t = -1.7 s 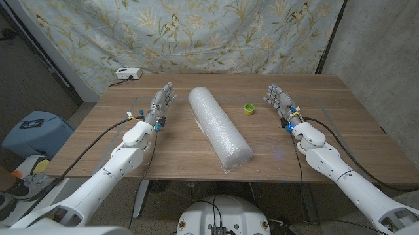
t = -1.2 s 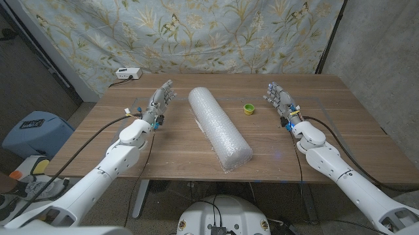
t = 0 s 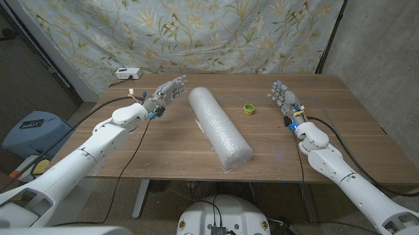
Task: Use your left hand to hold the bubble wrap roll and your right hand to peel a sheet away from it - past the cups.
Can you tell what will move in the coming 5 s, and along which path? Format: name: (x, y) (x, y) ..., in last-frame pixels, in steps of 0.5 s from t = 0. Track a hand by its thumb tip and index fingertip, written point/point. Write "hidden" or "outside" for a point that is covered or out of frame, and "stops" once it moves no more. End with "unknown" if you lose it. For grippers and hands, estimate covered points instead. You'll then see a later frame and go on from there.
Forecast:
left robot hand: (183, 77)/(186, 76) (188, 74)/(192, 72) (192, 72)/(196, 70) (196, 74)/(201, 69) (199, 76)/(206, 69) (200, 77)/(208, 68) (203, 80)/(212, 70) (206, 84)/(218, 72) (206, 87)/(221, 76) (206, 91)/(223, 80) (204, 94)/(223, 84)
right robot hand: (278, 81)/(274, 83) (280, 80)/(276, 81) (281, 78)/(277, 80) (282, 78)/(278, 80) (284, 78)/(280, 80) (286, 78)/(282, 79) (287, 76)/(283, 78) (288, 76)/(285, 78) (289, 76)/(285, 78) stops

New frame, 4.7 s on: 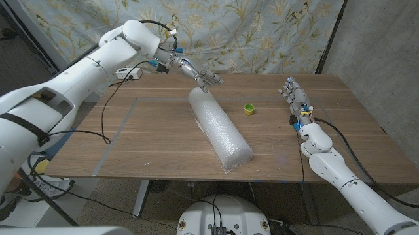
left robot hand: (206, 92)/(223, 82) (203, 95)/(223, 85) (201, 96)/(222, 87) (199, 97)/(221, 90) (198, 100)/(221, 94) (198, 103)/(222, 98) (198, 106)/(223, 101) (199, 108)/(224, 103) (200, 110)/(225, 105) (202, 113)/(227, 108) (204, 115)/(229, 111)
right robot hand: (291, 78)/(288, 79) (291, 78)/(288, 80) (292, 78)/(289, 80) (293, 78)/(290, 80) (296, 80)/(293, 81) (298, 80)/(294, 82) (299, 80)/(296, 82) (298, 80)/(295, 82) (299, 81)/(296, 83) (301, 81)/(297, 83) (302, 82)/(299, 84)

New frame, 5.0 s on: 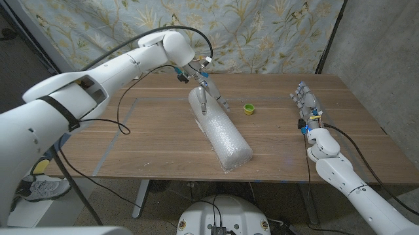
left robot hand: (204, 115)/(229, 111) (204, 115)/(229, 112) (203, 116)/(229, 112) (205, 117)/(230, 113) (204, 119)/(230, 116) (202, 120)/(227, 117) (202, 121)/(225, 117) (201, 121)/(223, 117) (201, 122)/(222, 117) stops
right robot hand: (302, 82)/(299, 84) (303, 83)/(300, 85) (303, 84)/(300, 86) (304, 84)/(301, 86) (304, 84)/(302, 86) (305, 85)/(303, 87) (306, 86)/(304, 89) (307, 88)/(305, 91) (308, 89)/(306, 92) (309, 90)/(307, 94) (309, 92)/(307, 96)

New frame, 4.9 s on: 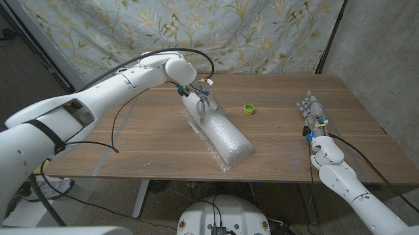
bubble wrap roll: (217, 128) (217, 129) (217, 129) (217, 129) (217, 129) (216, 128) (215, 128) (214, 127) (213, 125) (216, 123) (220, 120)
left robot hand: (202, 124)/(223, 119) (202, 126)/(223, 119) (203, 128)/(225, 121) (204, 129)/(225, 121) (205, 129)/(225, 121) (205, 129)/(223, 121) (206, 128)/(222, 120) (207, 127)/(221, 118) (207, 125)/(220, 115) (209, 122)/(221, 111) (213, 119)/(223, 106)
right robot hand: (309, 91)/(307, 95) (310, 93)/(308, 97) (310, 94)/(308, 98) (310, 95)/(309, 99) (311, 97)/(310, 101) (312, 99)/(311, 103) (314, 100)/(313, 104) (315, 101)/(314, 105) (316, 102)/(315, 106) stops

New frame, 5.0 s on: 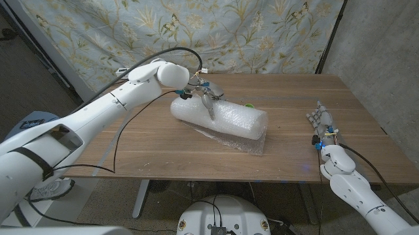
bubble wrap roll: (220, 120) (223, 117) (222, 116) (225, 112) (228, 108) (233, 103) (238, 99) (244, 96) (247, 94) (249, 93) (251, 92)
left robot hand: (213, 119)/(223, 106) (215, 118)/(223, 104) (214, 117)/(221, 102) (217, 114)/(223, 99) (221, 110)/(226, 94) (225, 105)/(229, 90) (231, 102)/(232, 86) (236, 99)/(236, 84) (240, 97)/(238, 83) (243, 95)/(240, 82) (244, 93)/(240, 82)
right robot hand: (319, 101)/(318, 106) (316, 100)/(315, 104) (311, 98)/(309, 101) (308, 91)/(306, 96) (306, 89)/(305, 93) (307, 87)/(305, 91) (309, 87)/(306, 91) (310, 87)/(308, 91) (312, 88)/(310, 92) stops

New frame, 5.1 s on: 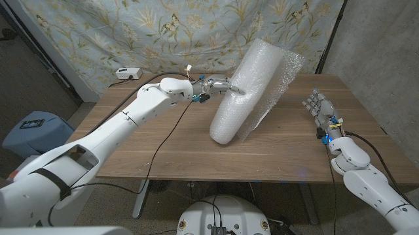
bubble wrap roll: (251, 91) (250, 91) (249, 90) (249, 90) (248, 89) (246, 90) (245, 91) (243, 93) (242, 96) (242, 99) (243, 102)
left robot hand: (244, 93)/(240, 82) (243, 91)/(239, 81) (242, 89)/(238, 81) (242, 88)/(238, 80) (241, 86)/(237, 80) (239, 86)/(236, 81) (237, 87)/(235, 83) (235, 88)/(234, 84) (234, 89)/(233, 86) (234, 91)/(233, 88) (235, 93)/(234, 91)
right robot hand: (315, 89)/(312, 93) (313, 88)/(310, 91) (310, 86)/(307, 89) (306, 87)/(303, 90) (302, 87)/(299, 90) (297, 86)/(293, 90) (291, 85)/(287, 89) (285, 84)/(281, 88) (280, 85)/(276, 89) (274, 88)/(272, 94) (270, 92)/(270, 99)

